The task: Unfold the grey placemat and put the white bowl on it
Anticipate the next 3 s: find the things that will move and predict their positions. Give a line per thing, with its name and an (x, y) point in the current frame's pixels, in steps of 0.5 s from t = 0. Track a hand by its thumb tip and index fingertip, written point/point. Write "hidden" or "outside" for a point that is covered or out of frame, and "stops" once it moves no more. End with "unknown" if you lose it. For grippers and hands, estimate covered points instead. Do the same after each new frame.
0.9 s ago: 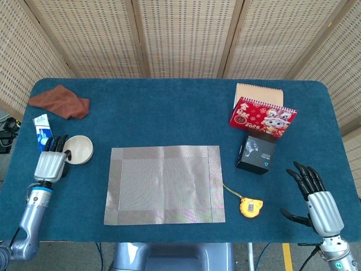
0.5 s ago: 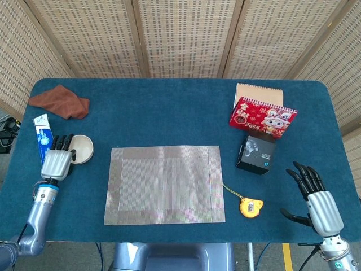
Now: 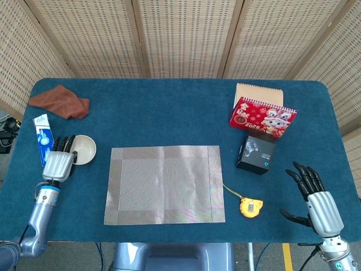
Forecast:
white bowl: (81, 150) (85, 147) (109, 152) (145, 166) (162, 175) stops
left robot hand: (75, 162)/(74, 135) (77, 159)/(77, 132) (100, 164)/(103, 136) (134, 176)/(141, 150) (149, 185)/(159, 159) (133, 187)/(143, 163) (81, 184)/(83, 154)
right robot hand: (280, 210)/(286, 170) (280, 211)/(286, 171) (281, 210)/(288, 170) (284, 209)/(291, 169) (285, 209)/(293, 168) (286, 208)/(293, 168) (288, 206)/(294, 165)

